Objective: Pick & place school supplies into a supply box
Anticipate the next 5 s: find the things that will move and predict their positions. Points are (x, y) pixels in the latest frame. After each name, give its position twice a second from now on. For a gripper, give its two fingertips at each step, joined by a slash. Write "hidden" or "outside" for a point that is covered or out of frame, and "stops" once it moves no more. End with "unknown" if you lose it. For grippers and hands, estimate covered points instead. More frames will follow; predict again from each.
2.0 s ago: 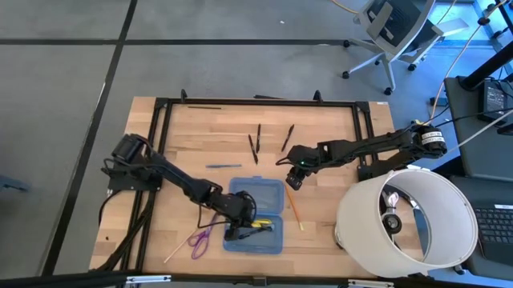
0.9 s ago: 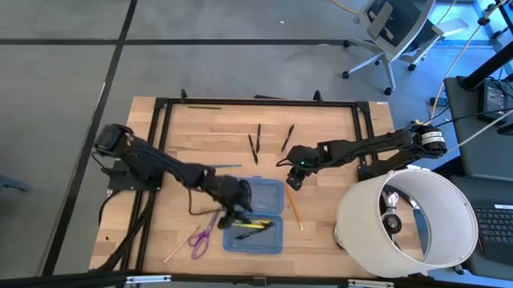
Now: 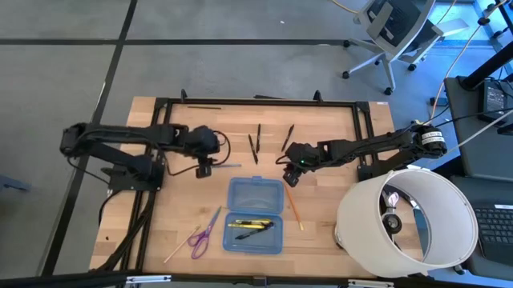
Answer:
light blue pen: (224, 166) (224, 166) (224, 166) (224, 166) (225, 167) (228, 170) hidden (238, 218) (244, 230) stops
robot's left gripper: (216, 151)/(217, 159) (214, 152)/(214, 160) (214, 161)/(214, 168) (214, 161)/(214, 167) (213, 167)/(213, 169) (218, 174)/(218, 175) (228, 202)/(228, 203) (242, 220)/(241, 221) (240, 224)/(240, 225) stops

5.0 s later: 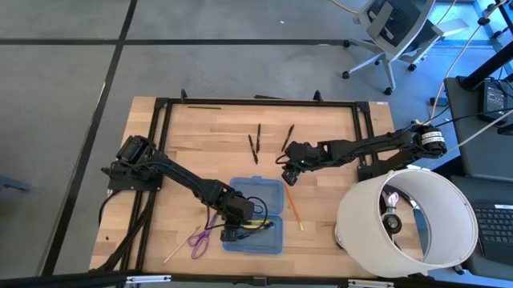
black pen: (288, 138) (288, 138) (288, 138) (288, 138) (288, 138) (288, 138) (289, 138) (292, 142) hidden (280, 155) (279, 156)
robot's left gripper: (240, 223)/(240, 227) (233, 211)/(232, 216) (236, 176)/(235, 181) (230, 165)/(229, 170) (230, 155)/(230, 160) stops
robot's right gripper: (282, 168)/(285, 164) (275, 166)/(278, 162) (284, 145)/(289, 144) (289, 128)/(299, 128) (288, 127)/(299, 128) (284, 133)/(295, 134) (288, 137)/(296, 136) (286, 146)/(289, 144) (281, 163)/(282, 159) stops

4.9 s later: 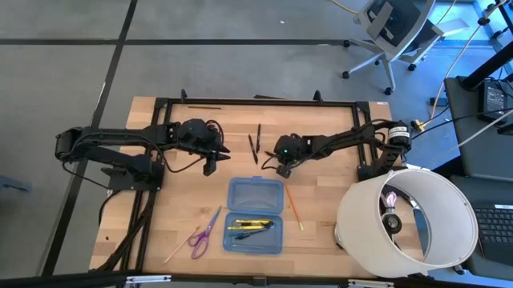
black pen: (279, 156) (279, 155) (279, 154) (279, 154) (267, 159) (255, 187) (254, 207) (254, 218) stops
robot's left gripper: (230, 152)/(231, 157) (230, 152)/(231, 157) (230, 152)/(231, 157) (230, 152)/(231, 157) (230, 152)/(231, 157) (229, 152)/(229, 157) (228, 151)/(229, 156) (227, 152)/(228, 157) (228, 150)/(229, 155) (230, 148)/(230, 154) (245, 149)/(243, 155)
robot's right gripper: (281, 161)/(281, 159) (280, 162)/(282, 160) (280, 160)/(281, 158) (278, 159)/(280, 157) (264, 162)/(265, 160) (256, 191)/(256, 188) (255, 210)/(255, 208) (253, 222)/(253, 219) (254, 222)/(254, 219) (253, 222)/(253, 217) (255, 207)/(256, 202)

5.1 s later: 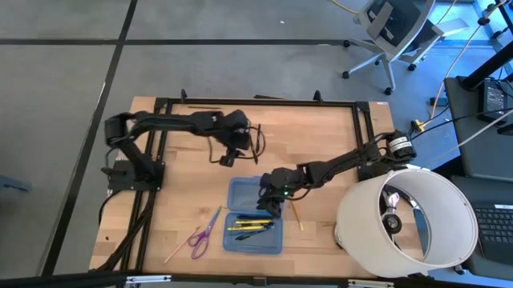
black pen: (253, 150) (253, 150) (253, 150) (249, 153) (244, 156) (239, 161) (237, 168) (237, 179) (242, 209) (244, 223) (244, 225)
robot's left gripper: (248, 149)/(245, 155) (254, 152)/(251, 157) (258, 154)/(254, 159) (251, 157)/(250, 162) (246, 161)/(245, 164) (245, 163)/(245, 164) (243, 160)/(243, 162) (244, 181)/(244, 183) (255, 211)/(254, 213) (258, 225)/(257, 227) (257, 224)/(257, 226)
robot's right gripper: (257, 209)/(258, 204) (271, 198)/(273, 193) (269, 195)/(271, 190) (270, 195)/(272, 190) (270, 195)/(271, 190) (270, 195)/(272, 190) (271, 196)/(272, 190) (274, 193)/(275, 187) (276, 190)/(278, 185) (279, 193)/(281, 188) (295, 209)/(298, 205)

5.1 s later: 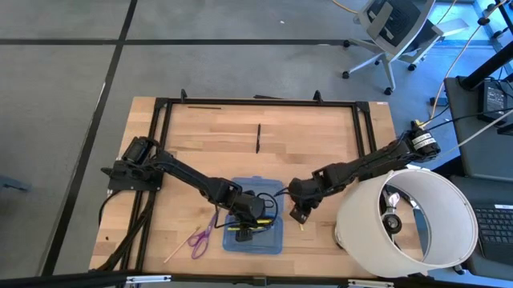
orange pencil: (293, 206) (293, 206) (293, 206) (294, 206) (294, 206) (295, 206) (295, 206) (295, 203) (296, 195) (294, 188) (272, 198)
robot's left gripper: (257, 224)/(257, 226) (256, 225)/(256, 227) (258, 224)/(257, 228) (258, 224)/(257, 228) (259, 221)/(259, 225) (259, 220)/(259, 224) (259, 220)/(259, 224) (259, 220)/(259, 224) (258, 221)/(258, 225) (247, 216)/(247, 220) (237, 205)/(236, 208)
robot's right gripper: (298, 214)/(301, 210) (298, 226)/(301, 221) (298, 222)/(301, 217) (299, 225)/(303, 220) (299, 225)/(302, 221) (305, 217)/(308, 214) (306, 216)/(307, 214) (308, 214)/(309, 213) (306, 206)/(307, 205) (302, 202)/(304, 201) (269, 203)/(270, 202)

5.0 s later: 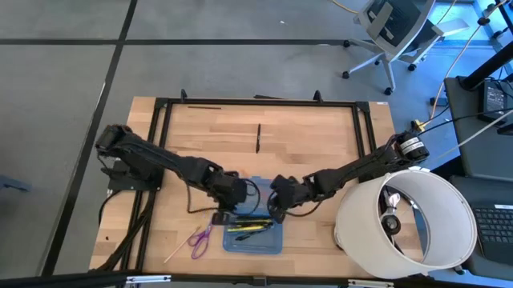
blue plastic supply box: (254, 215) (254, 215) (254, 219) (253, 224) stops
slim yellow cutter: (245, 229) (245, 229) (246, 233) (247, 240) stops
light blue pen: (246, 233) (246, 233) (247, 236) (248, 243) stops
black pen: (254, 217) (254, 217) (253, 220) (252, 227) stops
black pen: (247, 223) (247, 223) (248, 227) (248, 234) stops
orange pencil: (272, 198) (252, 214) (253, 227) (253, 236) (252, 247) stops
yellow and black utility knife: (253, 222) (253, 222) (253, 225) (253, 231) stops
black pen: (253, 232) (253, 232) (254, 236) (256, 243) stops
robot's left gripper: (237, 205)/(236, 208) (216, 188)/(215, 192) (213, 175)/(212, 180) (214, 177)/(214, 181) (213, 179)/(212, 183) (213, 202)/(212, 206) (218, 215)/(217, 219) (219, 224)/(218, 228) (221, 227)/(219, 230) (215, 226)/(214, 229) (215, 228)/(214, 231)
robot's right gripper: (269, 203)/(270, 202) (263, 224)/(264, 223) (269, 237)/(269, 236) (271, 242)/(272, 240) (269, 243)/(269, 241) (257, 237)/(257, 234) (254, 234)/(254, 232) (254, 233)/(253, 230) stops

